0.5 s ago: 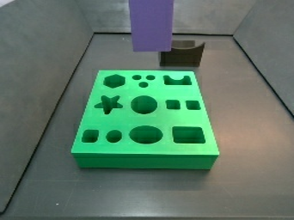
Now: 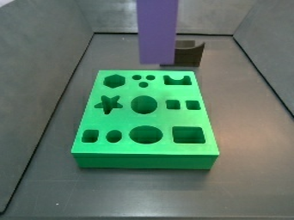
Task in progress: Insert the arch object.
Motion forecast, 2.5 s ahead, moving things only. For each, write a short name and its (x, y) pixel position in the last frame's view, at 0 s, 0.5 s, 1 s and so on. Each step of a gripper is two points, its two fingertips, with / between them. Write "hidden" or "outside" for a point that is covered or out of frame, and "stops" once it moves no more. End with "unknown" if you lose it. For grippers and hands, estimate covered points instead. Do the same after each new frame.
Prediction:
purple arch block: (157, 30) (167, 37) (175, 41) (182, 43) (182, 46) (175, 50)
robot gripper: outside (148, 19)/(188, 18) (157, 27)/(196, 26) (165, 29)/(203, 29) (165, 34)/(202, 33) (158, 39)/(195, 38)

